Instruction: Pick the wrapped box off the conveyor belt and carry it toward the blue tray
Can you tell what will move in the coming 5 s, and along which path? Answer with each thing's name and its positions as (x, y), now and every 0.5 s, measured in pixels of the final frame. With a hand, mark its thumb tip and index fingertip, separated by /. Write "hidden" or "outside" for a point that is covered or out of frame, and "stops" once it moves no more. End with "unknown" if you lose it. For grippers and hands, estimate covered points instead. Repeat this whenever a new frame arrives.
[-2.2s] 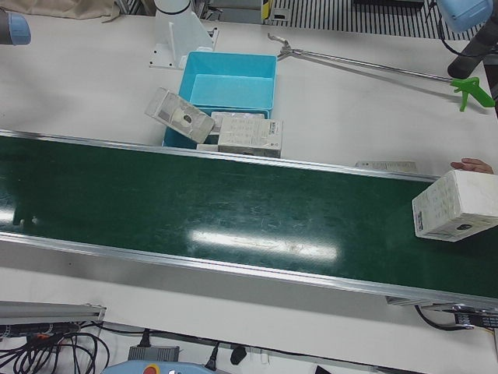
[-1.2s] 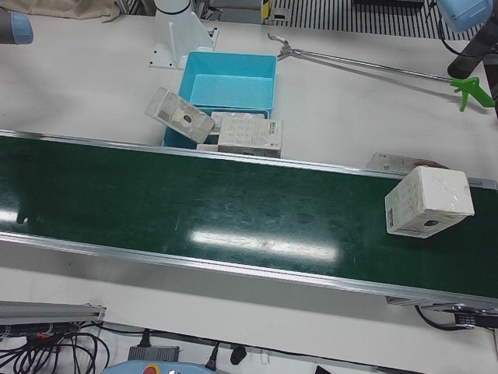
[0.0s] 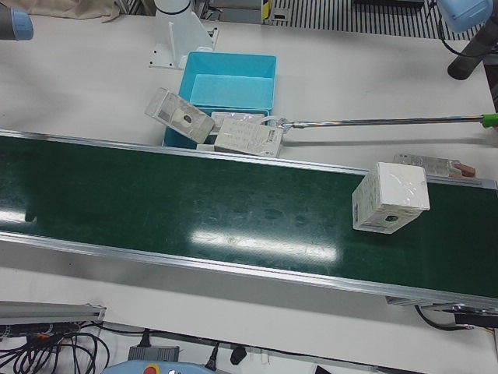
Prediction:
large white wrapped box: (390, 198) (374, 196) (359, 194) (343, 192) (327, 190) (311, 189) (296, 187) (281, 185) (265, 183) (250, 181) (234, 180)
light blue plastic tray: (216, 140) (275, 138) (334, 136) (359, 135) stops
reacher tool with green handle: (391, 122) (430, 106) (469, 90) (477, 81) (462, 77) (451, 73) (451, 68) (446, 68) (429, 78) (423, 84) (417, 90)
small wrapped box: (180, 115) (239, 116) (298, 116) (323, 116) stops
wrapped box with printed text: (249, 140) (309, 136) (369, 132) (395, 130) stops
small white box: (226, 156) (286, 154) (345, 151) (371, 150) stops
small white box: (237, 125) (292, 121) (347, 118) (371, 116) stops
shiny wrapped box: (426, 169) (439, 167) (452, 165) (457, 165) (455, 168) (454, 170) (454, 171) (453, 172) (451, 172) (449, 172) (447, 173)
human hand on the left: (462, 173)/(453, 165) outside outside outside outside (493, 163)/(491, 172) (491, 165)/(490, 172) (490, 166)/(488, 173) (488, 165)/(487, 172) stops

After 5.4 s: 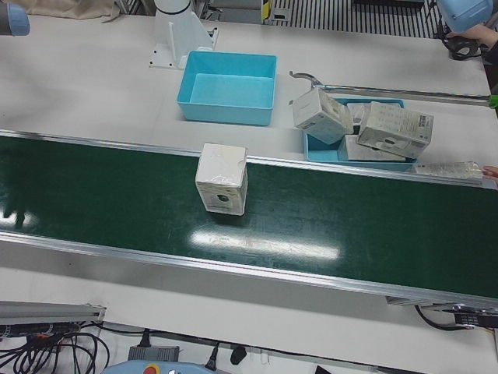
large white wrapped box: (223, 178) (208, 177) (193, 175) (178, 174) (163, 172) (148, 170) (135, 169) (121, 167) (106, 166) (91, 164) (78, 162)
light blue plastic tray: (229, 88) (229, 88) (229, 88) (229, 88) (229, 88) (219, 99) (205, 114) (195, 126) (195, 129) (194, 133) (194, 134)
light blue plastic tray: (359, 135) (359, 135) (359, 135) (359, 135) (359, 135) (359, 135) (359, 135) (359, 135) (359, 135) (359, 135) (380, 123)
reacher tool with green handle: (412, 95) (412, 95) (412, 95) (409, 81) (406, 66) (381, 70) (349, 81) (330, 85) (340, 75) (349, 64) (352, 61)
small wrapped box: (323, 116) (323, 116) (323, 116) (323, 116) (323, 116) (323, 116) (323, 116) (323, 116) (323, 116) (323, 116) (346, 124)
wrapped box with printed text: (395, 130) (395, 130) (395, 130) (395, 130) (395, 130) (395, 130) (395, 130) (395, 130) (395, 130) (395, 130) (414, 122)
small white box: (371, 150) (371, 150) (371, 150) (371, 150) (371, 150) (371, 150) (371, 150) (371, 150) (371, 150) (371, 150) (396, 148)
small white box: (371, 116) (371, 116) (371, 116) (371, 116) (371, 116) (371, 116) (371, 116) (371, 116) (371, 116) (371, 116) (391, 116)
shiny wrapped box: (445, 173) (439, 175) (434, 176) stops
human hand on the left: (484, 168)/(482, 173) (475, 171)/(469, 171) (466, 174)/(456, 168) (465, 175)/(455, 168) (464, 175)/(454, 168) (464, 174)/(453, 168) (463, 174)/(453, 168) (462, 174)/(453, 167) (460, 173)/(451, 167) (458, 172)/(450, 167) (464, 174)/(457, 169)
human hand on the right: (456, 37)/(447, 36) (472, 42)/(465, 44) (487, 47)/(484, 51) outside outside outside outside (425, 81)/(417, 99) (423, 99)/(416, 113) (421, 117)/(414, 127) (437, 118)/(431, 126)

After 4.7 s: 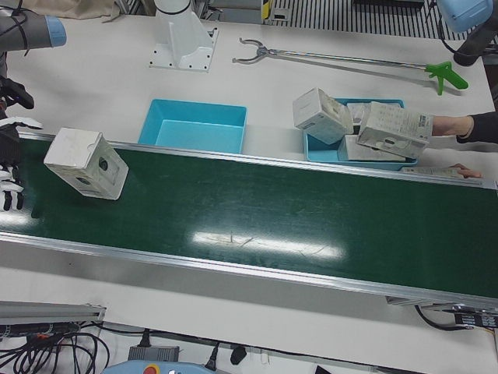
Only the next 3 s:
large white wrapped box: (86, 164) (73, 162) (61, 160) (53, 148) (47, 132) (76, 109) (116, 83)
light blue plastic tray: (359, 135) (389, 118) (420, 101) (404, 92) (374, 86) (366, 85) (365, 87)
small wrapped box: (323, 116) (357, 127) (391, 138) (391, 149) (381, 159) stops
wrapped box with printed text: (395, 130) (422, 119) (449, 108) (447, 117) (435, 132) (433, 136) (433, 136)
small white box: (371, 150) (408, 147) (445, 144) (459, 149) (467, 156) stops
small white box: (371, 116) (400, 116) (429, 115) (425, 119) (411, 125) stops
five-fingered robot hand: (42, 127)/(19, 209) (50, 127)/(30, 209) (59, 127)/(40, 210) (52, 117)/(46, 189) (40, 103)/(51, 162) (70, 84)/(82, 132) (113, 64)/(123, 102)
human hand on the left: (458, 172)/(450, 167) (467, 175)/(461, 170) (477, 177)/(472, 174) (484, 173)/(474, 175) (490, 166)/(473, 175) stops
human hand on the right: (420, 123)/(414, 131) (445, 115)/(439, 124) (471, 107)/(464, 116) (455, 100)/(454, 97) (427, 92)/(434, 75) (433, 80)/(433, 75) (449, 66)/(439, 82)

